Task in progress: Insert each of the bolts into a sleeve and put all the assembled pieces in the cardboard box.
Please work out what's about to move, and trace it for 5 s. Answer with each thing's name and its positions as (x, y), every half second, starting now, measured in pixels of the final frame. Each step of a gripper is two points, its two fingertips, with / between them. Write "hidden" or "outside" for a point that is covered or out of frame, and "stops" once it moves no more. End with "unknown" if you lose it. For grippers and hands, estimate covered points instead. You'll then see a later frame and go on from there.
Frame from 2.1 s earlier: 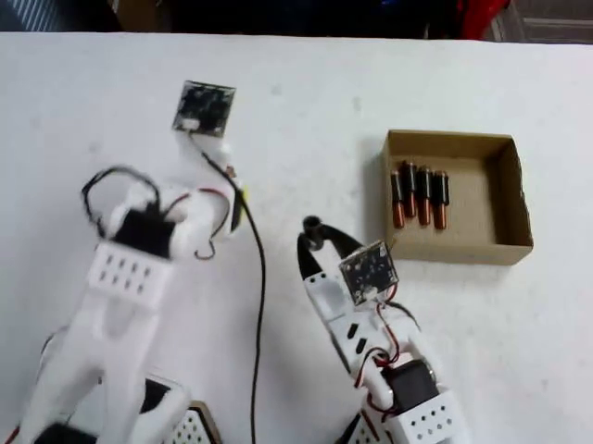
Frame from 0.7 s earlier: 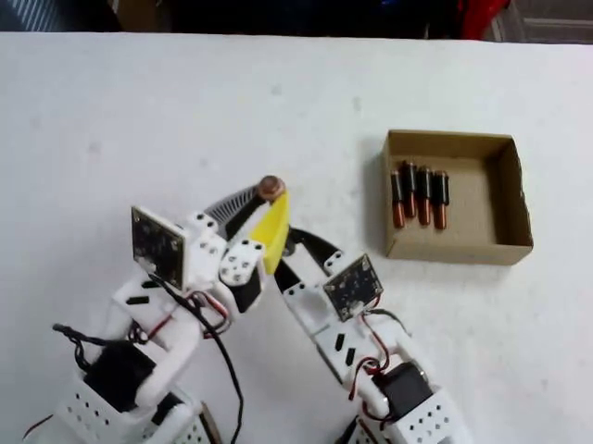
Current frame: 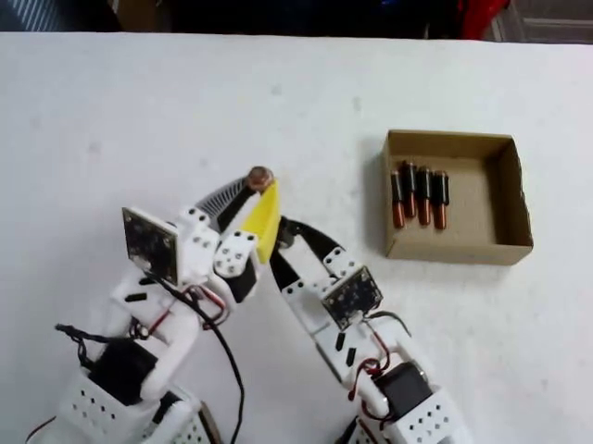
copper bolt: (263, 185) (268, 188) (268, 196) (269, 204) (271, 220) (278, 234) (279, 236) (279, 236) (279, 236) (281, 234) (284, 233)
left gripper: (250, 176)/(275, 181) (255, 179)/(281, 183) (255, 187)/(280, 191) (256, 194)/(280, 199) (258, 209)/(282, 215) (265, 210)/(325, 240) (260, 204)/(321, 238) (232, 190)/(270, 210) (205, 176)/(219, 183) (171, 192)/(177, 195) (132, 222)/(137, 225)

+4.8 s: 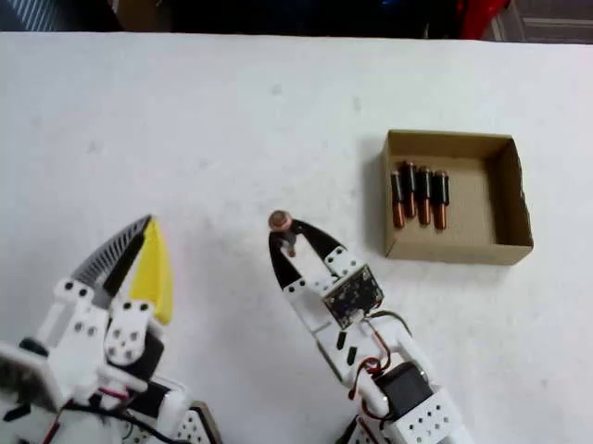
copper bolt: (284, 232) (288, 231) (294, 228) (294, 228) (294, 228) (294, 228) (309, 227) (325, 226) (349, 220) (408, 189) (443, 170)
black sleeve: (285, 234) (290, 232) (296, 229) (296, 229) (296, 229) (296, 229) (311, 228) (326, 227) (350, 220) (408, 188) (443, 169)
left gripper: (149, 215)/(155, 217) (122, 230)/(127, 232) (103, 237)/(109, 239) (106, 249)/(112, 251) (133, 265)/(139, 266) (159, 280)/(167, 282) (165, 285)/(173, 287) (171, 290)/(179, 292) (175, 294)/(182, 296) (167, 294)/(175, 295) (163, 293)/(170, 295)
right gripper: (271, 233)/(292, 219) (276, 232)/(297, 218) (281, 228)/(302, 216) (281, 228)/(302, 216) (281, 228)/(302, 216) (281, 228)/(302, 216) (297, 227)/(318, 216) (312, 226)/(333, 216) (337, 219)/(357, 211) (396, 188)/(416, 184) (443, 176)/(462, 175)

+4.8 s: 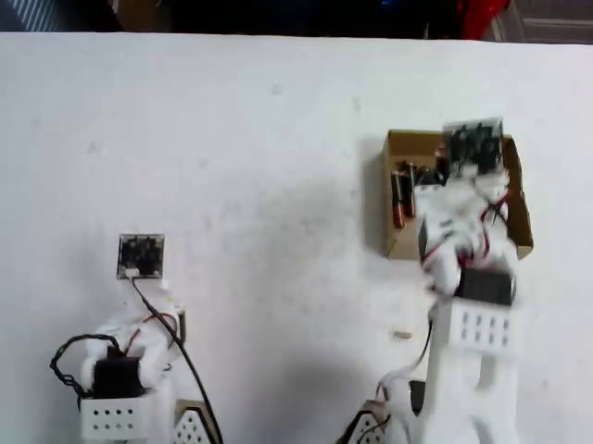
copper bolt: (443, 170) hidden hidden hidden hidden hidden hidden hidden (469, 194) stops
black sleeve: (443, 169) hidden hidden hidden hidden hidden hidden hidden (470, 186) stops
right gripper: (432, 170)/(451, 168) (460, 184)/(479, 185) (466, 190)/(485, 191) (459, 188)/(480, 189) (455, 167)/(478, 167) (441, 143)/(463, 143) (429, 176)/(448, 175) (419, 223)/(435, 221) (413, 265)/(425, 263) (419, 283)/(429, 282) (413, 265)/(422, 265)

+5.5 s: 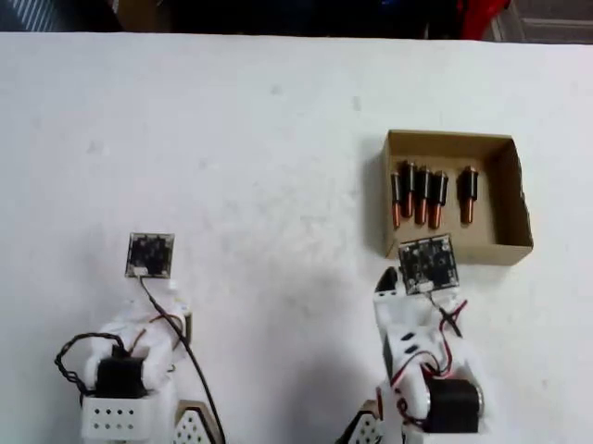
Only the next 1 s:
right gripper: (392, 266)/(402, 266) (379, 297)/(389, 295) (376, 310)/(386, 308)

